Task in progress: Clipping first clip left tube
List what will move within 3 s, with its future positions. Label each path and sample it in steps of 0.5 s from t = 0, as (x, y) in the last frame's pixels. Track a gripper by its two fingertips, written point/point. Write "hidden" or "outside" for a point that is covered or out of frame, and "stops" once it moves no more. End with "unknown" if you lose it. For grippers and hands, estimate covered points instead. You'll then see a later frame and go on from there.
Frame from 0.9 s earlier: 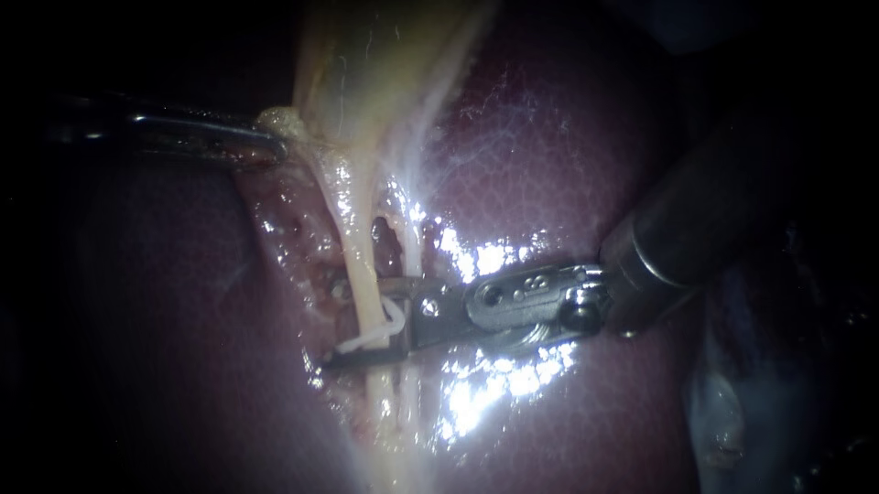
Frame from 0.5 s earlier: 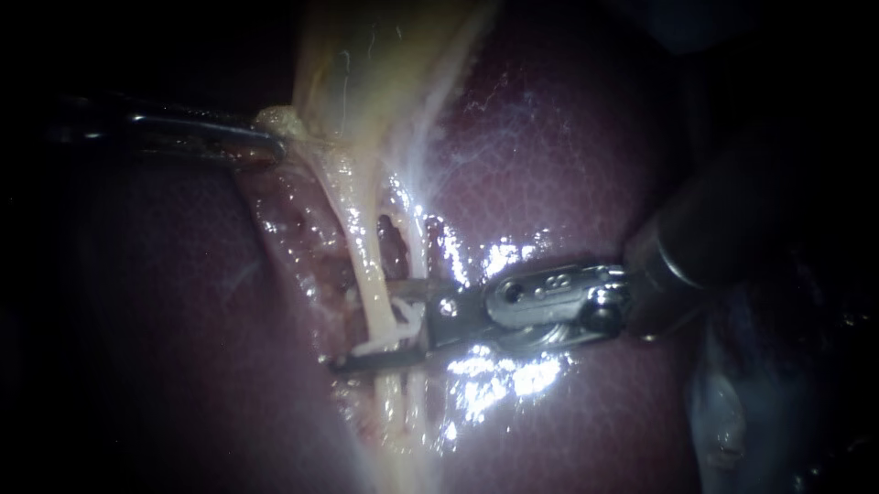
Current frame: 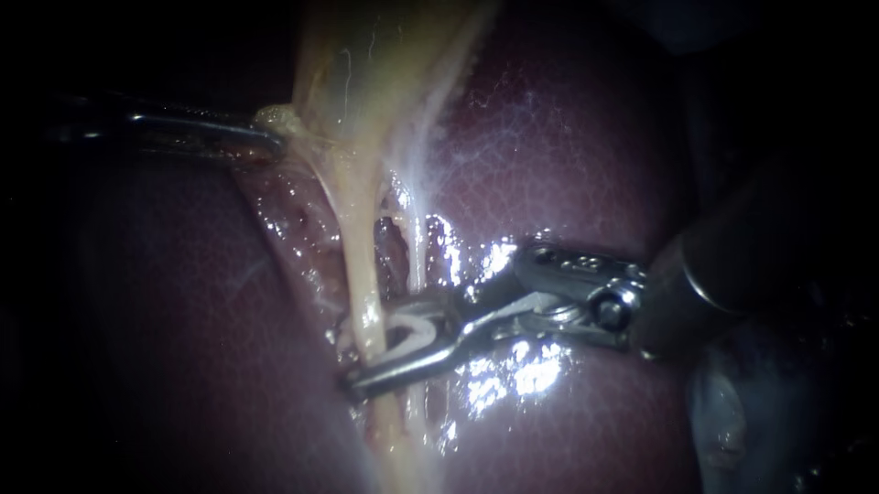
white surgical clip: (390, 339) (382, 361) (375, 383) (368, 370) (364, 381) stops
right gripper: (345, 390)/(336, 332) (344, 411)/(333, 360) (343, 432)/(330, 388) (336, 416)/(321, 375) (328, 429)/(315, 387) (318, 416)/(310, 388) (309, 405)/(306, 390)

